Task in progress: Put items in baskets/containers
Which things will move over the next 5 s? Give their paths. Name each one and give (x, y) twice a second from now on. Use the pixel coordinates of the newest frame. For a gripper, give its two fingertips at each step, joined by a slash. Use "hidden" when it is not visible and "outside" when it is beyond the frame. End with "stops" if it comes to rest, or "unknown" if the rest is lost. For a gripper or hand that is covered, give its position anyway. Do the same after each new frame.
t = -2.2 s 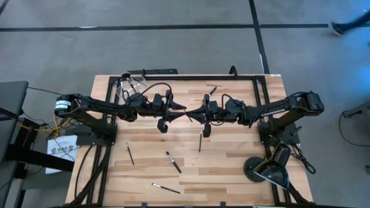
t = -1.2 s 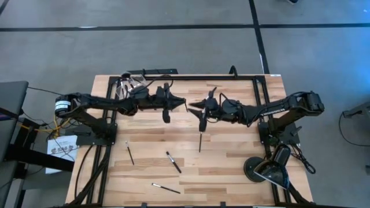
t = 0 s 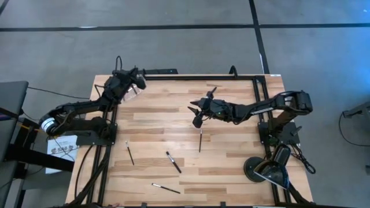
thin black makeup brush: (135, 73) hidden hidden hidden (140, 81) stops
robot's left gripper: (137, 68)/(138, 68) (139, 74)/(139, 74) (139, 74)/(141, 75) (138, 72)/(142, 73) (151, 76)/(154, 79) (162, 94)/(162, 99) (160, 93)/(159, 97) (156, 92)/(155, 97) stops
robot's right gripper: (188, 107)/(190, 103) (186, 107)/(188, 104) (186, 108)/(188, 104) (186, 108)/(188, 104) (192, 111)/(194, 108) (190, 123)/(193, 119) (198, 139)/(201, 136) (200, 140)/(202, 137) (203, 139)/(205, 135) (203, 137)/(204, 135) (203, 135)/(203, 135)

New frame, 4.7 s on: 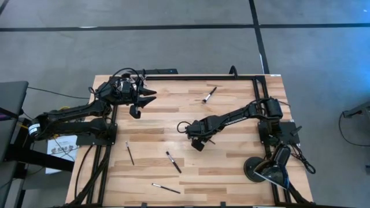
thin black makeup brush: (206, 138) (206, 138) (202, 132) (196, 124) (189, 122) (181, 123) (177, 123) (176, 122) (177, 115) (169, 91) (153, 75)
robot's left gripper: (156, 93)/(156, 97) (157, 92)/(156, 97) (156, 88)/(156, 92) (156, 101)/(155, 107) (158, 111)/(155, 117) (173, 116)/(170, 123) (177, 116)/(174, 123) (177, 116)/(175, 120) (177, 114)/(177, 114) (173, 87)/(174, 87) (154, 69)/(155, 70)
robot's right gripper: (204, 136)/(204, 135) (204, 136)/(204, 136) (197, 130)/(197, 130) (193, 123)/(193, 123) (190, 119)/(190, 119) (180, 123)/(180, 123) (177, 123)/(177, 123) (176, 122)/(176, 122) (178, 119)/(178, 117) (191, 110)/(193, 107) (194, 108)/(196, 104)

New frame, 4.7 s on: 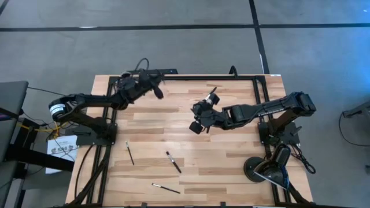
thin black makeup brush: (162, 77) (147, 74) (137, 72) (136, 74) (137, 75) stops
robot's left gripper: (164, 74)/(165, 75) (149, 67)/(149, 68) (142, 68)/(143, 68) (137, 69)/(138, 70) (138, 71)/(139, 71) (138, 72)/(140, 73) (138, 73)/(140, 73) (146, 74)/(149, 76) (152, 84)/(153, 87) (154, 90)/(154, 93) (154, 90)/(155, 94)
robot's right gripper: (192, 109)/(194, 105) (198, 108)/(200, 105) (200, 105)/(202, 102) (200, 105)/(202, 102) (198, 106)/(200, 103) (198, 106)/(200, 103) (198, 106)/(200, 103) (203, 104)/(205, 101) (206, 99)/(207, 97) (205, 102)/(204, 100) (205, 100)/(205, 96)

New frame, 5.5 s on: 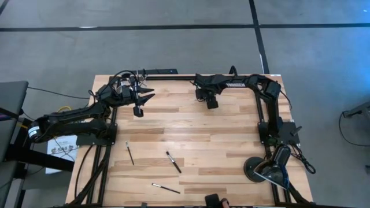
thick black makeup brush: hidden hidden (210, 101) (207, 108) stops
robot's right gripper: (208, 98)/(207, 93) (206, 100)/(205, 96) (204, 103)/(204, 102) (191, 108)/(191, 108) (204, 108)/(204, 107) (205, 113)/(206, 110) (205, 112)/(206, 110) (205, 107)/(205, 105) (205, 109)/(205, 107) (207, 110)/(208, 108) (207, 110)/(208, 109)

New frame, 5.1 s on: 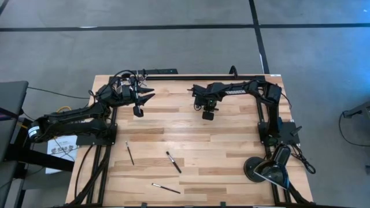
thick black makeup brush: (208, 108) (193, 106) (185, 102) (183, 104) (183, 107) (183, 109) (183, 109) (183, 110) (182, 109) stops
robot's left gripper: (154, 90)/(155, 94) (154, 90)/(155, 94) (155, 97)/(155, 101) (169, 97)/(168, 102) (179, 99)/(179, 108) (179, 97)/(179, 106) (179, 97)/(179, 106) (180, 99)/(179, 108) (182, 101)/(182, 110) (185, 100)/(186, 107) (186, 103)/(186, 105)
robot's right gripper: (207, 110)/(207, 109) (197, 109)/(197, 108) (185, 105)/(185, 104) (182, 108)/(182, 106) (183, 109)/(183, 107) (182, 111)/(182, 110) (182, 111)/(182, 110) (182, 112)/(182, 111) (181, 112)/(181, 110) (178, 112)/(178, 111) (178, 111)/(178, 110)

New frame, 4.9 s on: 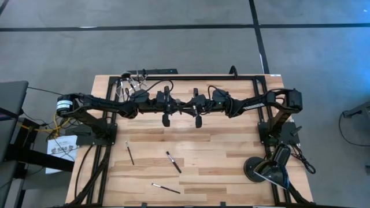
thick black makeup brush: (180, 107) (179, 106) (172, 99) (146, 80) hidden hidden hidden (124, 81) (123, 84) stops
robot's left gripper: (186, 103)/(186, 105) (185, 102)/(186, 104) (178, 96)/(178, 98) (156, 79)/(157, 80) (134, 71)/(136, 71) (132, 73)/(133, 74) (132, 74)/(132, 74) (130, 74)/(130, 74) (125, 78)/(125, 79) (122, 82)/(122, 82) (121, 82)/(124, 83)
robot's right gripper: (178, 111)/(178, 110) (179, 111)/(179, 108) (180, 109)/(180, 107) (181, 111)/(181, 108) (181, 111)/(181, 108) (181, 111)/(181, 108) (182, 108)/(182, 106) (182, 107)/(182, 105) (182, 99)/(182, 97) stops

